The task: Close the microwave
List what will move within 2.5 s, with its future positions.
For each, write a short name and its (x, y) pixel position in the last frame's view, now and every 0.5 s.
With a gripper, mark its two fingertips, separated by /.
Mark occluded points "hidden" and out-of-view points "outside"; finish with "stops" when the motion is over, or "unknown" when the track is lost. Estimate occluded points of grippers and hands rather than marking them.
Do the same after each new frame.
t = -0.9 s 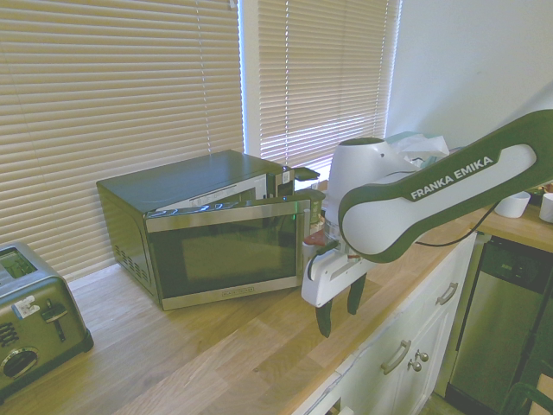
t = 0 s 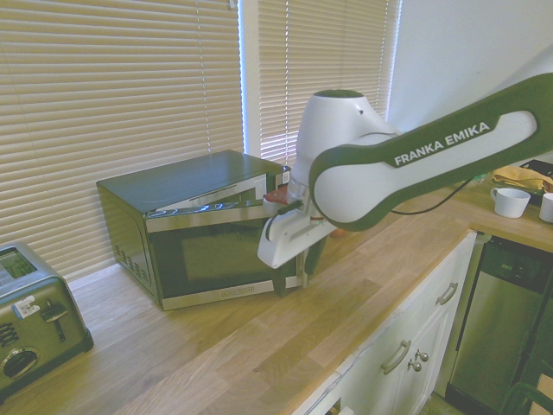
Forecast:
microwave door: (230, 252) (229, 251) (225, 247) (218, 241) stops
robot gripper: (281, 295)/(308, 274) (260, 260)/(292, 247) (241, 231)/(276, 223) (232, 221)/(266, 213) (232, 222)/(266, 214) (265, 250)/(296, 240)

